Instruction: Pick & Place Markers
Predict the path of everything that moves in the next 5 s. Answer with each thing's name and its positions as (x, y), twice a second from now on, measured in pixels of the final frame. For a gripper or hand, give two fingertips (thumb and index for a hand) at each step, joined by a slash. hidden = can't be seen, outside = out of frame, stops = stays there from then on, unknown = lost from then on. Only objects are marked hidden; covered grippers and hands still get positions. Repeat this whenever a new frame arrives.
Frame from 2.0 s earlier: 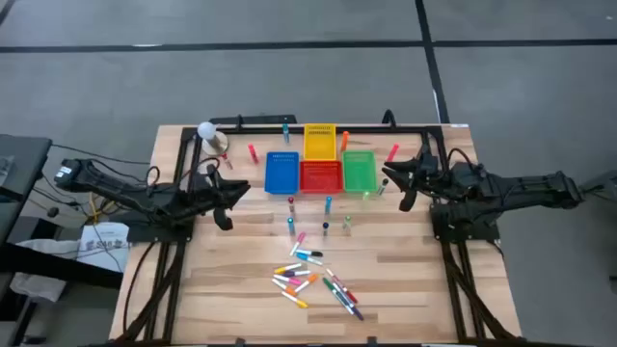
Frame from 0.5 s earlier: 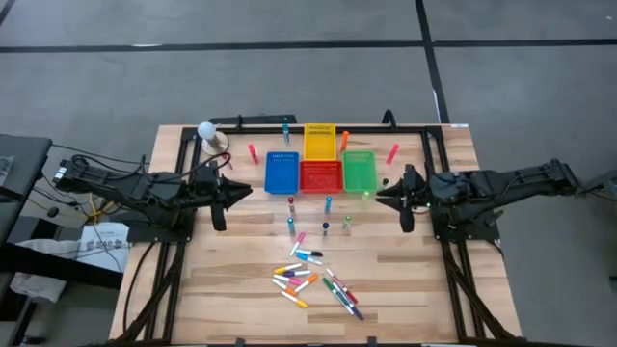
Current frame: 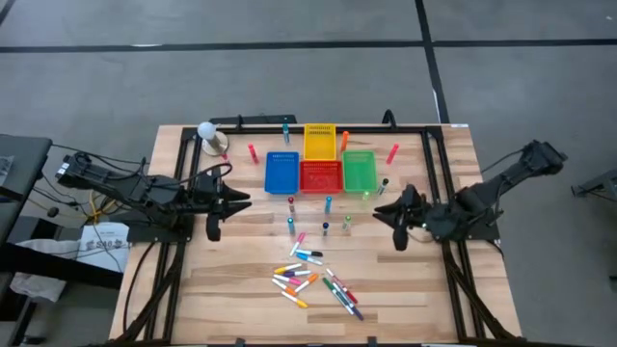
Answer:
robot's right gripper: (372, 215)/(374, 210) (361, 236)/(363, 232) (357, 242)/(359, 238) (353, 238)/(355, 234) (350, 237)/(352, 232) (346, 231)/(352, 222) (346, 228)/(352, 219) (344, 225)/(350, 215) (340, 221)/(347, 212) stops

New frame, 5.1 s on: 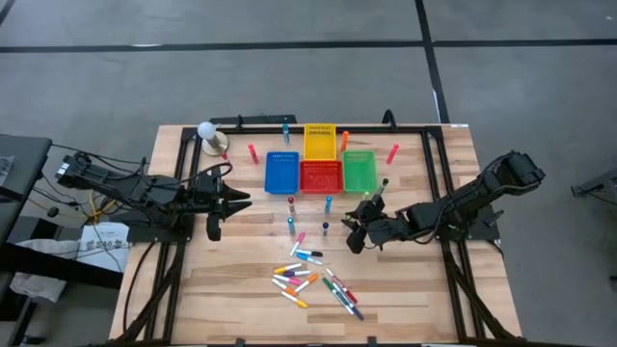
light green capped marker: (347, 225) (347, 225) (347, 225) (346, 225) (345, 225) (344, 224) (343, 223) (345, 200) (357, 172) (364, 152) (354, 164)
robot's right gripper: (342, 220)/(345, 215) (342, 220)/(345, 215) (342, 220)/(345, 215) (342, 219)/(344, 216) (341, 221)/(343, 217) (337, 224)/(339, 220) (339, 218)/(341, 214) (341, 194)/(343, 189) (344, 152)/(348, 149) (351, 140)/(354, 138) (344, 152)/(347, 149)

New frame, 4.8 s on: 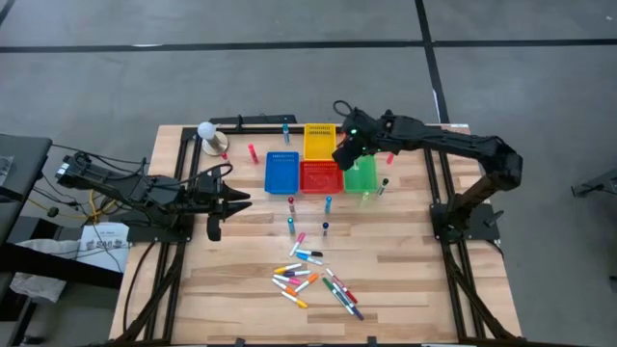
light green capped marker: (354, 161) (354, 168) (358, 170) (361, 172) (362, 172) (360, 173) (358, 174) stops
robot's right gripper: (346, 148)/(349, 146) (346, 156)/(349, 153) (351, 159)/(354, 156) (352, 160)/(356, 157) (353, 160)/(356, 158) (352, 162)/(356, 157) (351, 162)/(357, 157) (349, 157)/(354, 152) (366, 141)/(372, 135) (396, 150)/(403, 144) (389, 191)/(394, 185)

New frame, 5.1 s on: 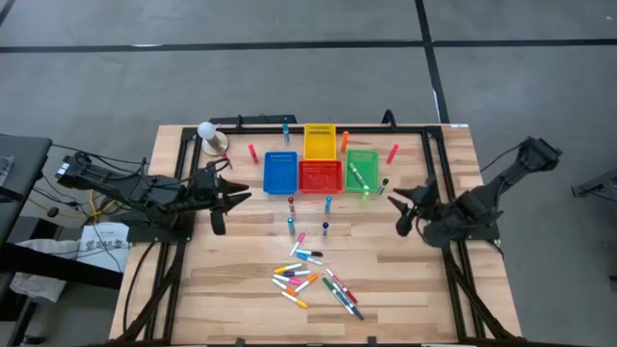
robot's right gripper: (388, 197)/(393, 191) (390, 193)/(395, 186) (399, 187)/(404, 182) (397, 193)/(402, 187) (395, 191)/(403, 184) (392, 192)/(400, 186) (388, 196)/(396, 190) (385, 194)/(395, 188) (385, 196)/(393, 189) (393, 191)/(398, 186) (394, 198)/(396, 194)

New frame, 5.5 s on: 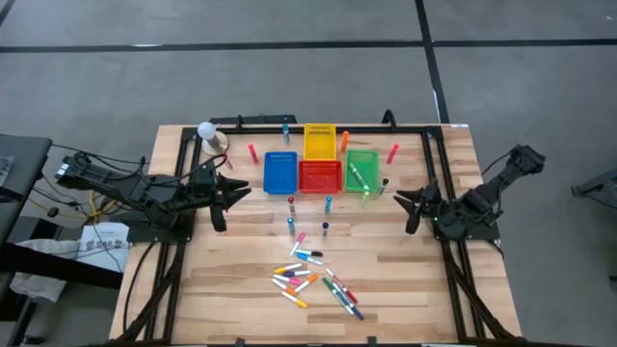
passerby's hand: outside outside outside outside outside outside outside outside outside (134, 33)/(133, 41) (259, 42)/(252, 49)
robot's right gripper: (394, 196)/(396, 192) (389, 196)/(394, 188) (388, 192)/(395, 183) (386, 192)/(392, 184) (384, 191)/(390, 182) (384, 189)/(389, 181) (382, 190)/(387, 182) (379, 186)/(385, 178) stops

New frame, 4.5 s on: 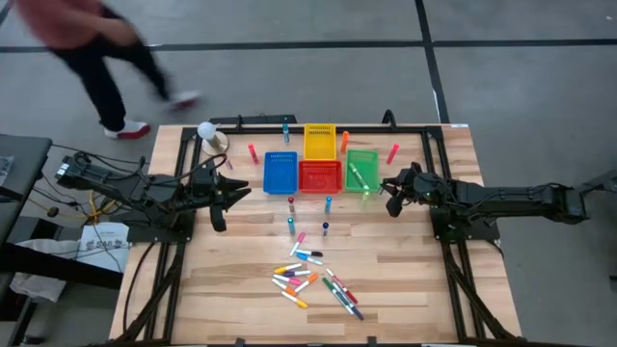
dark green capped marker: (383, 187) (383, 186) (384, 182) (383, 175) (376, 171) (368, 169) stops
passerby's hand: (134, 33)/(133, 41) (259, 42)/(252, 49) (433, 29)/(424, 35) outside outside outside outside outside outside outside outside
robot's left gripper: (250, 184)/(251, 189) (250, 184)/(251, 189) (250, 184)/(251, 189) (250, 184)/(251, 189) (250, 184)/(251, 189) (250, 184)/(251, 189) (250, 184)/(251, 189) (250, 184)/(251, 189) (251, 194)/(252, 199) stops
robot's right gripper: (381, 184)/(383, 181) (381, 183)/(383, 180) (383, 179)/(385, 176) (382, 169)/(384, 166) (371, 167)/(373, 164) (363, 164)/(365, 161) (359, 163)/(361, 159) (362, 166)/(364, 162) stops

